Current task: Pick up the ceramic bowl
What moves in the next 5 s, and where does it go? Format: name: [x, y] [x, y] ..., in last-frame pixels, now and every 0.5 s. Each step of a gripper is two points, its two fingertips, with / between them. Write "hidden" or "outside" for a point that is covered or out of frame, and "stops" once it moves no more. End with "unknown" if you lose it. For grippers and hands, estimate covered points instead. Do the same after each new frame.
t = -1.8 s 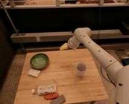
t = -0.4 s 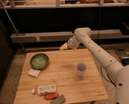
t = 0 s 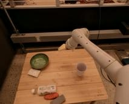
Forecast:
robot's right gripper: [70, 51]/[59, 52] [63, 53]/[51, 54] [59, 54]/[47, 56] [55, 56]/[44, 58] [54, 57]/[43, 60] [54, 59]/[42, 61] [52, 58]/[41, 60] [50, 58]/[39, 60] [49, 59]/[38, 61] [49, 59]/[38, 61] [48, 60]/[40, 61]

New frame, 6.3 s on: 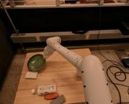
green ceramic bowl: [36, 63] [37, 62] [38, 62] [39, 62] [39, 63] stops
robot's right gripper: [46, 58]/[43, 59] [46, 57]/[43, 58] [46, 56]/[44, 57] [46, 56]/[44, 56] [47, 55]/[44, 56] [49, 56]/[42, 57] [51, 56]/[42, 58] [50, 57]/[45, 57] [52, 56]/[43, 58] [52, 57]/[44, 59] [52, 58]/[43, 59]

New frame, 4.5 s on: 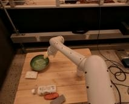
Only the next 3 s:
robot's right gripper: [52, 57]/[44, 59] [52, 58]/[43, 59] [50, 59]/[42, 60] [49, 59]/[41, 60] [49, 60]/[41, 61] [47, 60]/[44, 61] [47, 58]/[46, 58]

